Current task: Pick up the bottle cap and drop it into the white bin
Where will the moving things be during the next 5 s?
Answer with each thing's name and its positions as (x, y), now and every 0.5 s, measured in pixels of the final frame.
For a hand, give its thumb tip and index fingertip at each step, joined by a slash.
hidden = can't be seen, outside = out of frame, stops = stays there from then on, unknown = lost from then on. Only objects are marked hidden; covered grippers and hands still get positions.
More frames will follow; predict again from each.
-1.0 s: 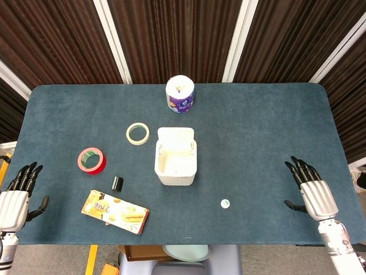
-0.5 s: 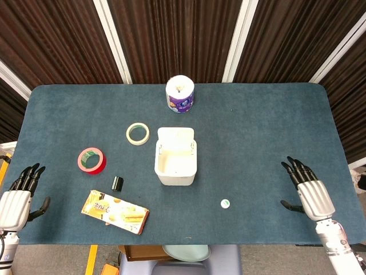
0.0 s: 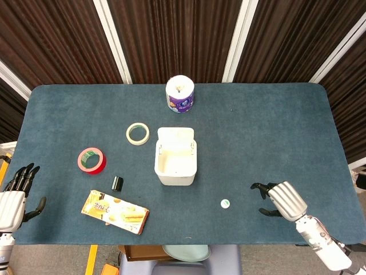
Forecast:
white and green bottle cap: (225, 203) (225, 203) (225, 203) (225, 203) (225, 203) (226, 205) (229, 203) (229, 190) (202, 166) (185, 159) hidden
right robot hand: (259, 210)/(251, 188) (241, 216)/(229, 199) (236, 213)/(224, 197) (232, 211)/(223, 198) (230, 210)/(222, 198) (230, 210)/(223, 199) (232, 208)/(226, 198) (231, 195)/(228, 184) (205, 171)/(201, 159) (187, 166)/(182, 152) (187, 166)/(177, 142)

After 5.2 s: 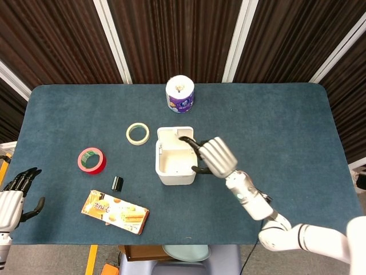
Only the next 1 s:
right robot hand: (192, 168)/(179, 138) (260, 184)/(258, 159) (284, 192)/(284, 155)

